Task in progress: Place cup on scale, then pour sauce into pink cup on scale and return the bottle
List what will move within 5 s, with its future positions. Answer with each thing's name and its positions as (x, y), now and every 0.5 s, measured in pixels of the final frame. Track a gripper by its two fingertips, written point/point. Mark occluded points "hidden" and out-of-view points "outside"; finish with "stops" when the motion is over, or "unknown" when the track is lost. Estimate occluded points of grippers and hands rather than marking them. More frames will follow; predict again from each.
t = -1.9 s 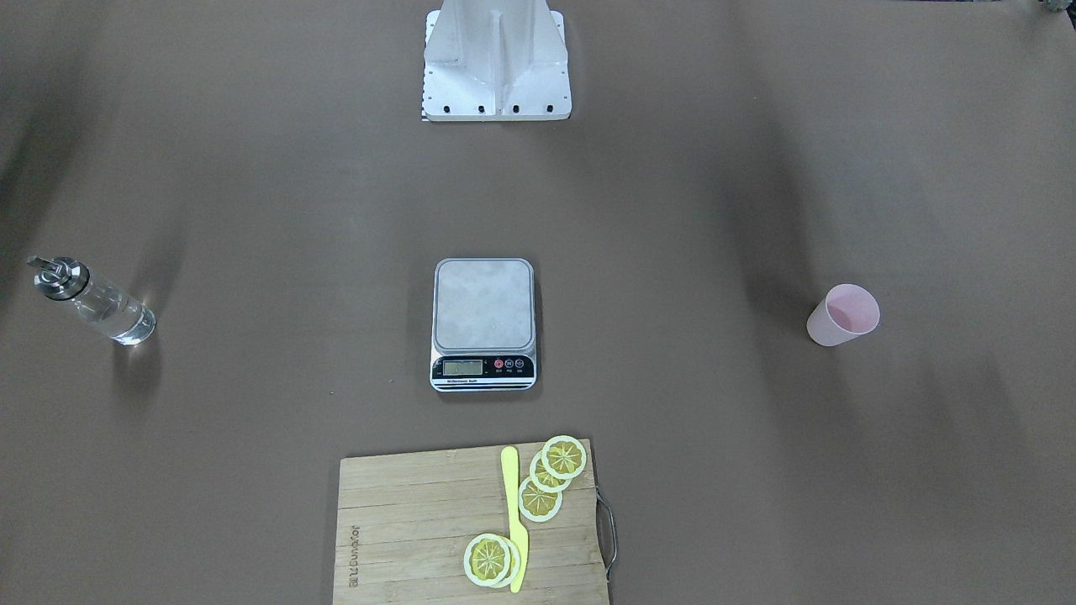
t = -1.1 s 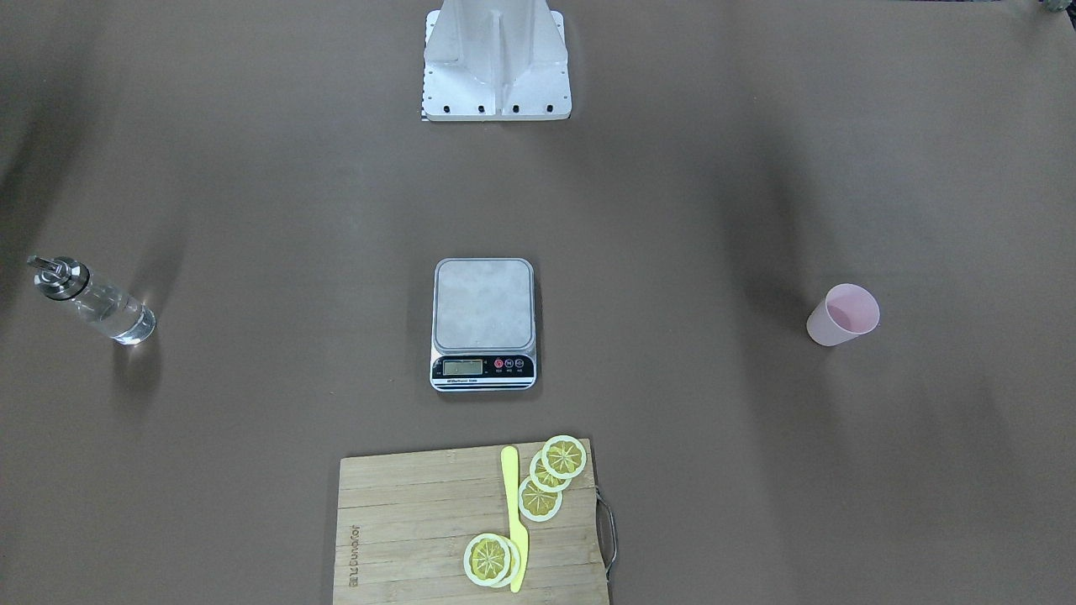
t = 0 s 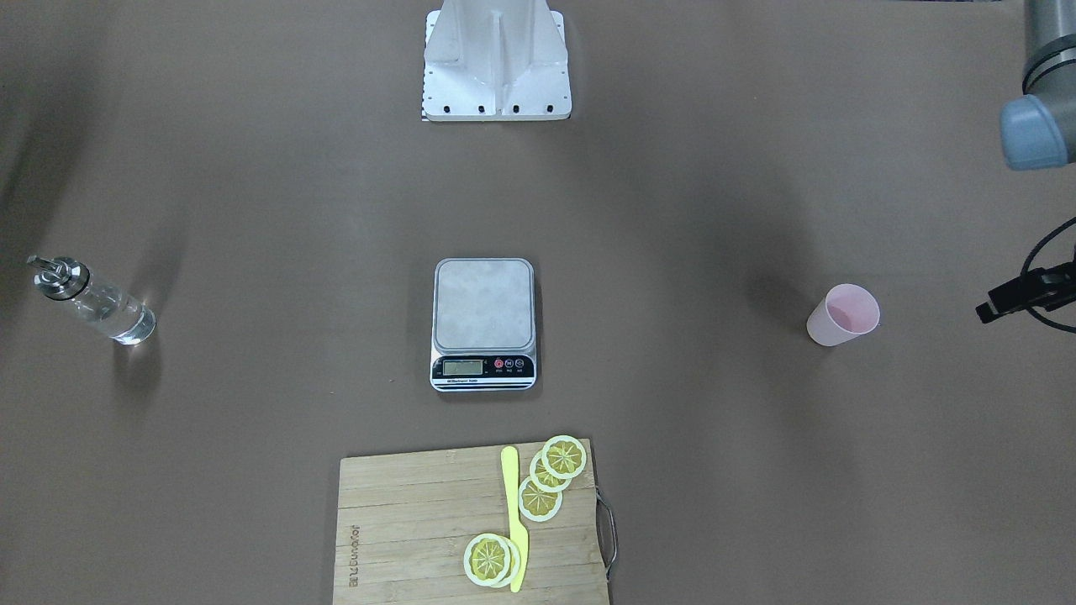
pink cup: (842, 314) (842, 314) (842, 314) (842, 315) (842, 317) (842, 319) (830, 316) (813, 312) (780, 307) (703, 300) (627, 290)
robot's left gripper: (1043, 306)/(984, 316) (961, 312)/(905, 321) (921, 313)/(873, 318) (891, 316)/(854, 319) (883, 313)/(855, 316) (867, 318)/(866, 318) (859, 320)/(858, 320) (844, 309)/(842, 310) (813, 307)/(812, 307) (734, 299)/(733, 299) (648, 277)/(647, 278)
robot's right gripper: outside outside outside outside outside outside outside (8, 282)/outside (26, 275)/outside (45, 269)/outside (59, 271)/outside

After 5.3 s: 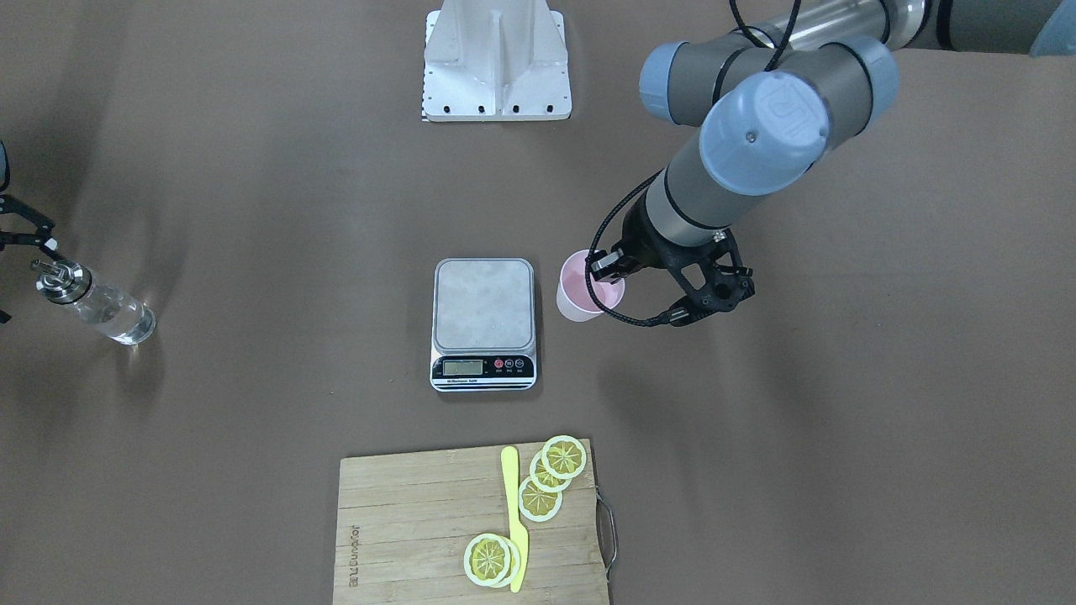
pink cup: (588, 284) (549, 301) (515, 302) (486, 301) (475, 298) stops
clear sauce bottle with metal spout: (97, 302) (97, 302) (97, 302) (97, 302) (97, 302) (97, 302) (97, 302) (98, 301) (104, 300) (125, 305) (171, 309)
robot's left gripper: (612, 277)/(611, 277) (568, 291)/(567, 292) (536, 294)/(535, 295) (506, 289)/(505, 290) (495, 288)/(494, 288) (494, 291)/(487, 293) (517, 281)/(462, 304) (574, 275)/(516, 296) (707, 273)/(650, 287) (865, 294)/(806, 304) (1044, 273)/(983, 280)
robot's right gripper: (72, 271)/(15, 319) (91, 276)/(38, 325) (108, 272)/(58, 320) (122, 266)/(75, 315) (124, 278)/(74, 327) (128, 285)/(77, 334) (131, 292)/(85, 337) (127, 295)/(92, 330) (133, 288)/(97, 324) (159, 294)/(121, 333) (199, 311)/(157, 354)

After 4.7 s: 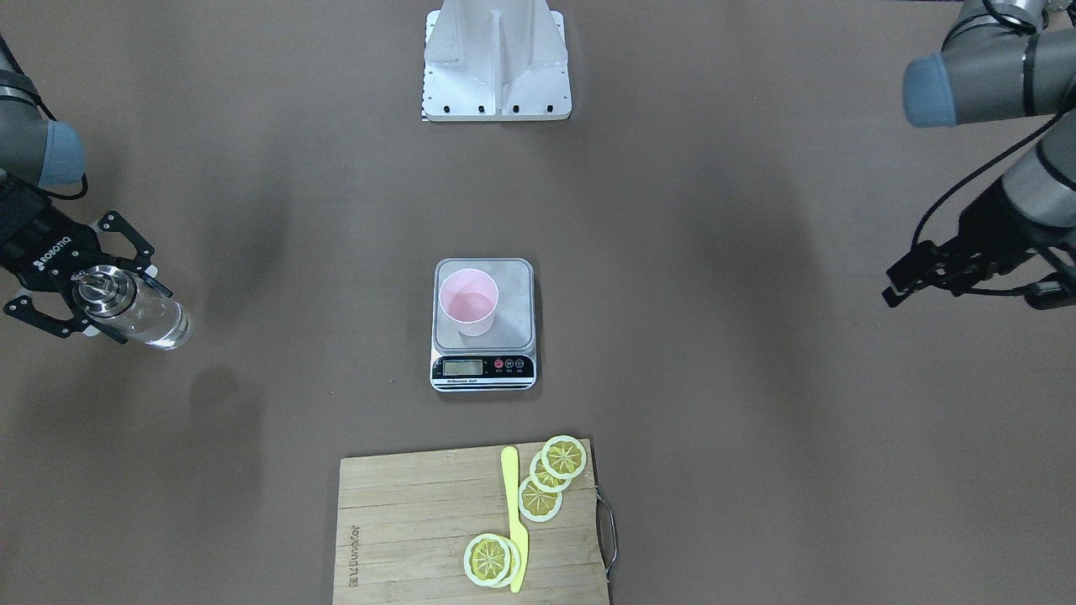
clear sauce bottle with metal spout: (133, 308) (197, 310) (262, 312) (303, 303) (339, 291) (358, 279) (342, 270) (328, 275) (323, 281) (342, 291) (348, 290)
robot's left gripper: (947, 293)/(887, 302) outside/(1017, 261) outside outside outside stops
robot's right gripper: (171, 299)/(131, 339) (221, 319)/(180, 363) (291, 316)/(255, 360) (348, 292)/(315, 333) (380, 288)/(349, 325) (388, 277)/(359, 309) (370, 265)/(339, 295) (351, 270)/(318, 299) (349, 279)/(316, 307) (368, 290)/(337, 318) (373, 287)/(342, 314)

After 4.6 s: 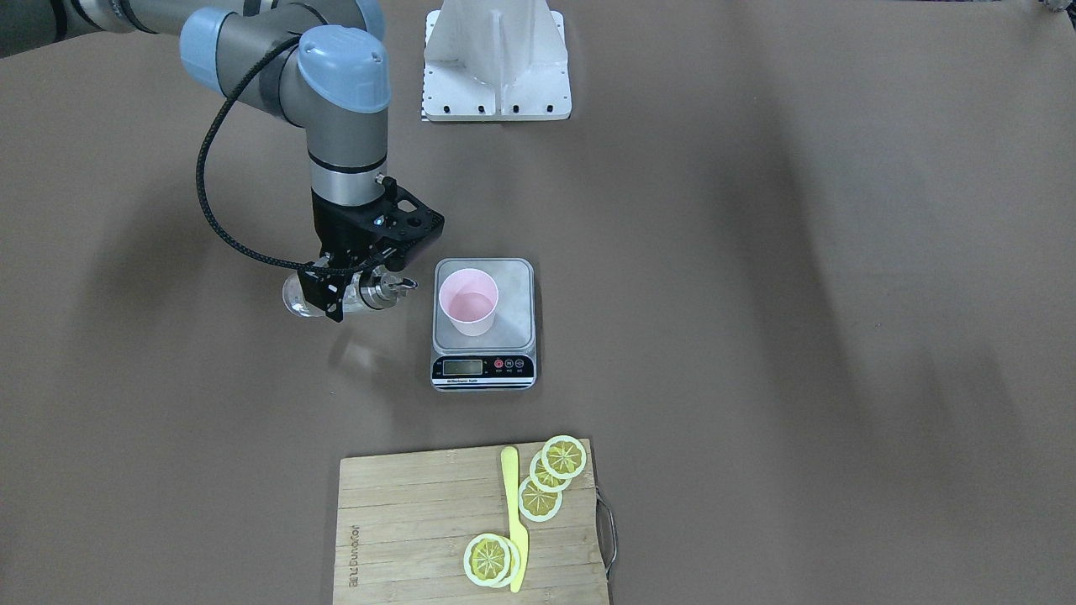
clear sauce bottle with metal spout: (345, 292) (348, 290) (351, 288) (355, 286) (359, 287) (357, 285) (355, 283) (357, 285) (358, 282) (358, 275) (357, 269)
robot's right gripper: (370, 290)/(338, 318) (372, 287)/(342, 313) (372, 283)/(343, 309) (380, 286)/(351, 311) (383, 289)/(355, 314) (380, 286)/(353, 310) (377, 286)/(350, 309) (375, 289)/(349, 312) (381, 285)/(356, 308) (382, 278)/(359, 300) (374, 274)/(350, 295)

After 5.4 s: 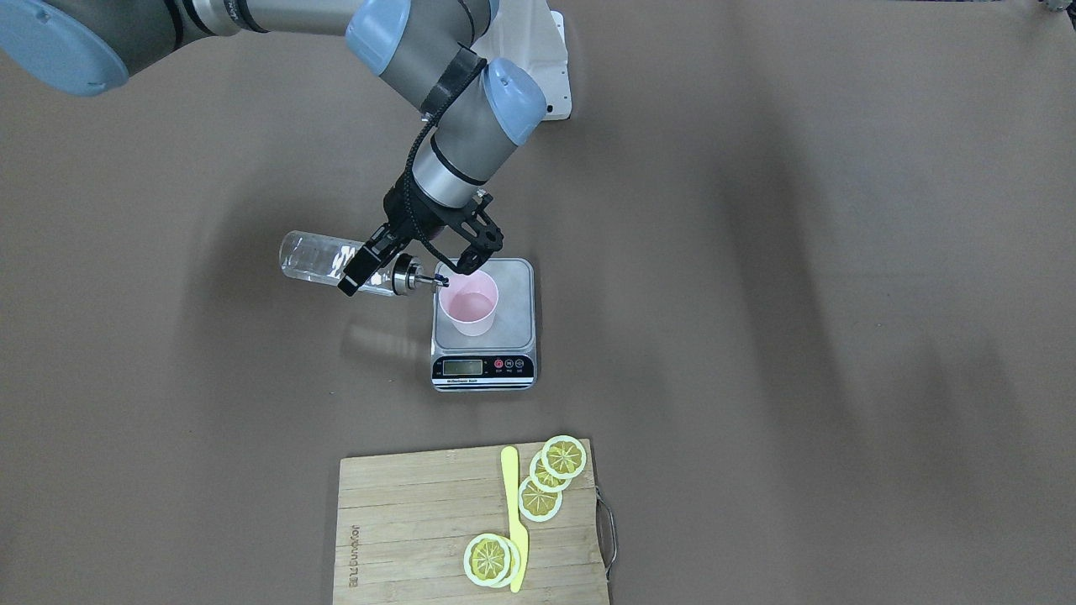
clear sauce bottle with metal spout: (353, 264) (345, 256) (341, 250) (347, 249) (351, 250) (356, 254) (360, 258) (359, 260) (355, 262) (267, 279) (190, 278)
robot's right gripper: (370, 270)/(347, 291) (359, 263)/(337, 284) (355, 256)/(333, 276) (363, 256)/(342, 277) (360, 255)/(340, 276) (358, 252)/(339, 273) (368, 258)/(348, 279) (380, 270)/(359, 290) (374, 270)/(349, 289) (299, 281)/(264, 302) (234, 284)/(191, 310)

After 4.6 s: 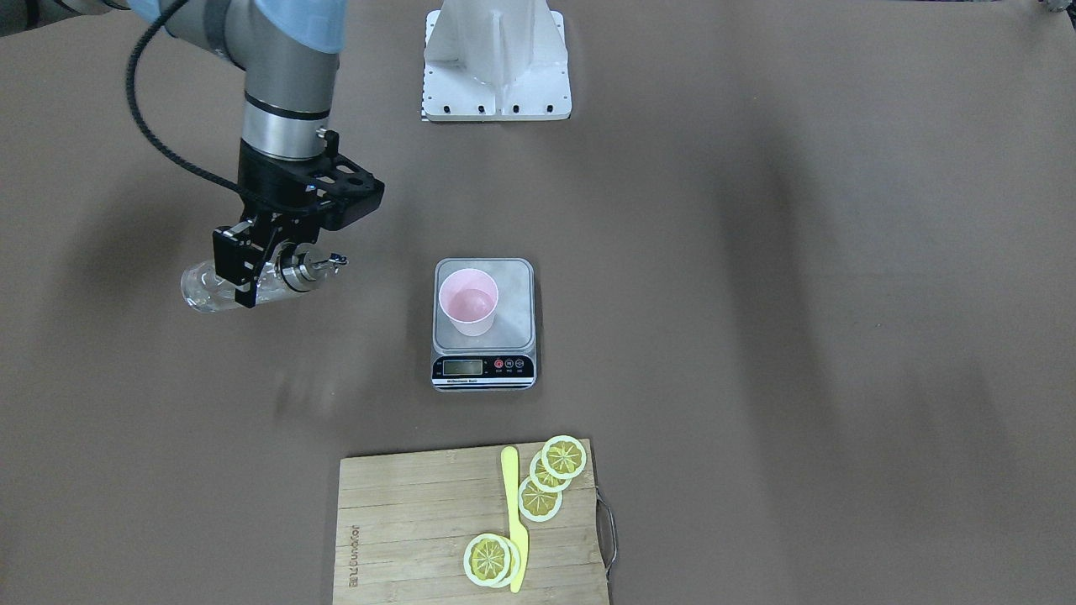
clear sauce bottle with metal spout: (256, 281) (181, 277) (107, 274) (58, 273) (32, 275) (6, 277) hidden hidden hidden hidden (3, 341)
robot's right gripper: (290, 282)/(253, 304) (226, 283)/(182, 310) (150, 264)/(104, 295) (74, 276)/(28, 311) (12, 257)/outside outside outside outside outside outside (7, 324)/outside

